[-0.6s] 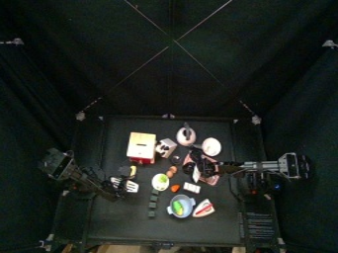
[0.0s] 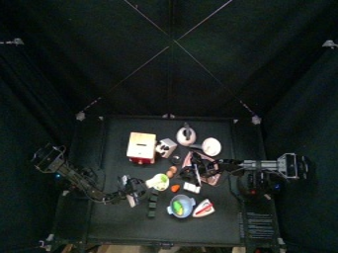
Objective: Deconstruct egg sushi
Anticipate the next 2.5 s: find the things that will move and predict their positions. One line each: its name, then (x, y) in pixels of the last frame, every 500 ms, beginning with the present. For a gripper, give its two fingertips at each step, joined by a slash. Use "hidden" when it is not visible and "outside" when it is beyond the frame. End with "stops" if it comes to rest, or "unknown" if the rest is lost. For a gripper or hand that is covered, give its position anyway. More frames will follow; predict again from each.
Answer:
left gripper: (148, 181)/(150, 186) (151, 181)/(152, 186) (150, 180)/(152, 185) (148, 179)/(152, 185) (144, 175)/(149, 189) (145, 175)/(151, 190)
right gripper: (178, 174)/(181, 179) (163, 171)/(162, 185) (157, 174)/(156, 182) (155, 177)/(154, 181) stops

